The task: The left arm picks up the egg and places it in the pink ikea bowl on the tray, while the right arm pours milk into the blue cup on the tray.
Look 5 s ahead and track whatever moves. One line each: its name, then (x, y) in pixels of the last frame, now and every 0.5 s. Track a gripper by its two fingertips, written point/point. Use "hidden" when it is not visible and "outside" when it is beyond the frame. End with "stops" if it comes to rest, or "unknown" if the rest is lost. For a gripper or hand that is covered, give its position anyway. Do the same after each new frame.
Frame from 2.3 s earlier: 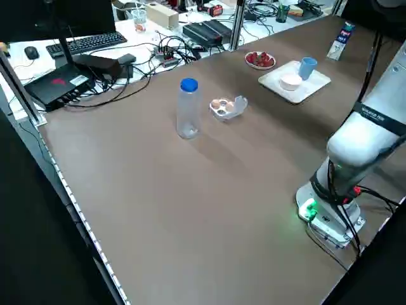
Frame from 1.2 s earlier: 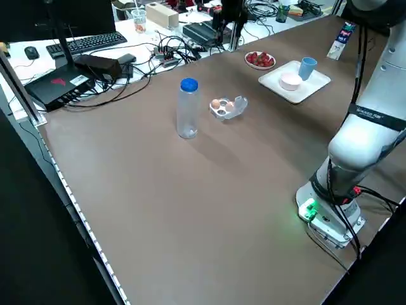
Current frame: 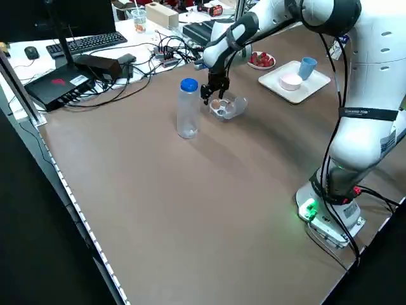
brown egg: (216, 104) (216, 104) (216, 104) (216, 104) (216, 103) (216, 103) (217, 101) (218, 89) (243, 76) (274, 62) (282, 64)
left gripper: (206, 104)/(221, 98) (209, 106)/(221, 101) (210, 106)/(221, 101) (211, 106)/(220, 101) (212, 105)/(220, 101) (212, 105)/(220, 100) (212, 103)/(220, 98) (214, 91)/(222, 87) (239, 78)/(246, 74) (271, 64)/(276, 61) (281, 64)/(285, 61)

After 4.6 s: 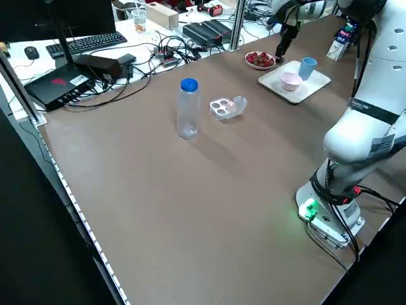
brown egg: (280, 60) (283, 65) (286, 71) (289, 76) (291, 79) (293, 82) stops
blue and white milk carton: (341, 41) (341, 41) (341, 41) (341, 41) (341, 31) (342, 21) (341, 15) (337, 16) (334, 19) (332, 24) (330, 28)
left gripper: (277, 61)/(282, 58) (281, 65)/(286, 62) (285, 69)/(290, 67) (288, 73)/(293, 70) (275, 65)/(281, 60) (262, 57)/(269, 50) (251, 45)/(261, 38) (244, 27)/(261, 22) (239, 14)/(260, 10) (240, 16)/(261, 11) (240, 17)/(261, 11)
right gripper: (336, 36)/(350, 41) (336, 36)/(349, 42) (336, 36)/(349, 42) (336, 36)/(349, 41) (337, 26)/(349, 31) (337, 16)/(349, 21) (336, 11)/(347, 16) (333, 13)/(342, 18) (330, 15)/(338, 20) (329, 19)/(336, 25) (328, 22)/(335, 27)

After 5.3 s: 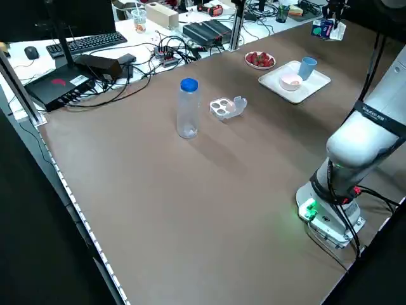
blue and white milk carton: (329, 30) (328, 31) (327, 31) (326, 32) (326, 33) (326, 32) (326, 28) (327, 23) (338, 11) (342, 19) (343, 25)
right gripper: (327, 23)/(335, 29) (326, 23)/(334, 30) (326, 24)/(334, 30) (325, 24)/(333, 31) (324, 25)/(333, 31) (325, 24)/(333, 30) (325, 21)/(333, 27) (327, 17)/(334, 23) (336, 6)/(343, 13) (337, 13)/(349, 18) (337, 20)/(351, 25)

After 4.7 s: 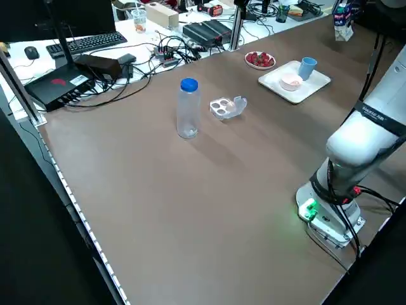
blue and white milk carton: (343, 22) (343, 27) (342, 33) (342, 36) (343, 37) (343, 39) (344, 39) stops
right gripper: (337, 16)/(351, 20) (338, 22)/(351, 27) (338, 28)/(350, 34) (339, 32)/(350, 37) (339, 33)/(350, 39) (339, 35)/(350, 41) (341, 35)/(352, 41) (343, 34)/(355, 41) (345, 33)/(357, 40) (348, 27)/(361, 34) (350, 21)/(363, 27)

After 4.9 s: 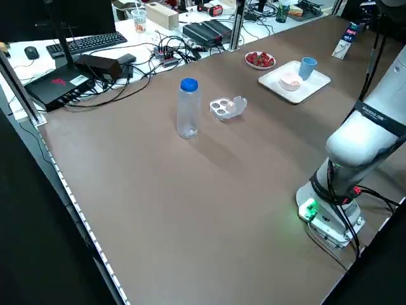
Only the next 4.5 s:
right gripper: (351, 23)/(363, 29) (349, 15)/(363, 20) (348, 10)/(363, 15) outside outside outside outside outside outside outside

